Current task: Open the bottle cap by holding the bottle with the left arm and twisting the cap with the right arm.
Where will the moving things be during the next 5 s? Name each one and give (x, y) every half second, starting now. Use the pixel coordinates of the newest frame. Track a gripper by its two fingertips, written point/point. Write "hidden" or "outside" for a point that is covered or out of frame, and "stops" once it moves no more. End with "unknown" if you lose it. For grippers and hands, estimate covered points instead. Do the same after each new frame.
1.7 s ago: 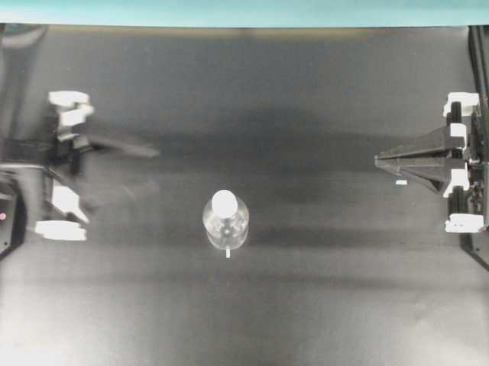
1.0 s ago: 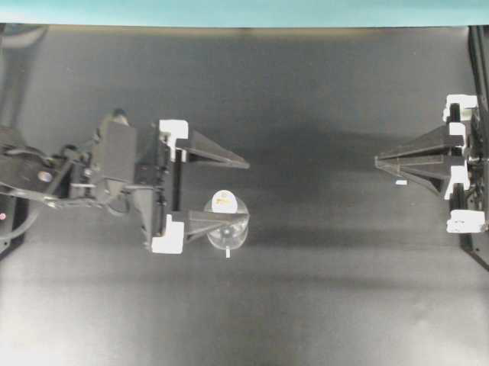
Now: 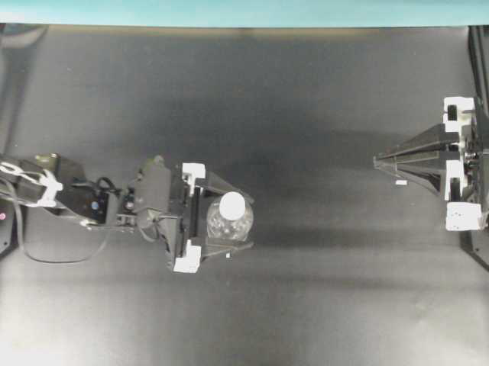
white bottle cap: (232, 206) (222, 203) stops
robot's left gripper: (256, 200)/(253, 249) (249, 207)/(247, 253) stops
robot's right gripper: (382, 166)/(382, 159) (381, 166)/(382, 160) (384, 182)/(384, 175) (359, 195)/(365, 178) (271, 220)/(299, 176) (202, 206)/(242, 170) (200, 222)/(239, 187) (211, 216)/(232, 197) (218, 217)/(229, 192) (231, 216)/(228, 189) (232, 217)/(217, 192)

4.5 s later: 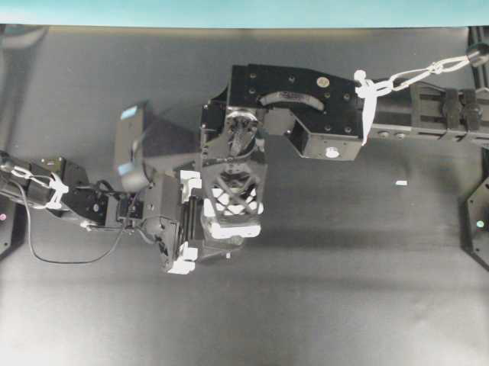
robot's right gripper: (230, 216)/(228, 189) (232, 217)/(217, 192) (231, 218)/(216, 193) (235, 228)/(213, 190) (234, 223)/(216, 168) (212, 206)/(249, 160) (204, 220)/(243, 181) (208, 224)/(244, 189) (218, 215)/(237, 194) (224, 223)/(229, 196) (231, 224)/(221, 197)

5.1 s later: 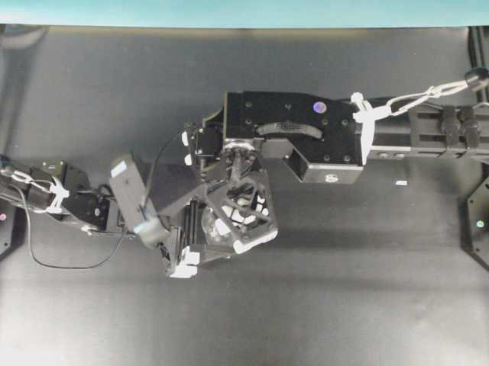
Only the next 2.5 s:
robot's right gripper: (231, 223)/(219, 197) (234, 223)/(218, 199) (233, 223)/(218, 198) (240, 233)/(215, 182) (264, 219)/(248, 156) (296, 221)/(292, 158)

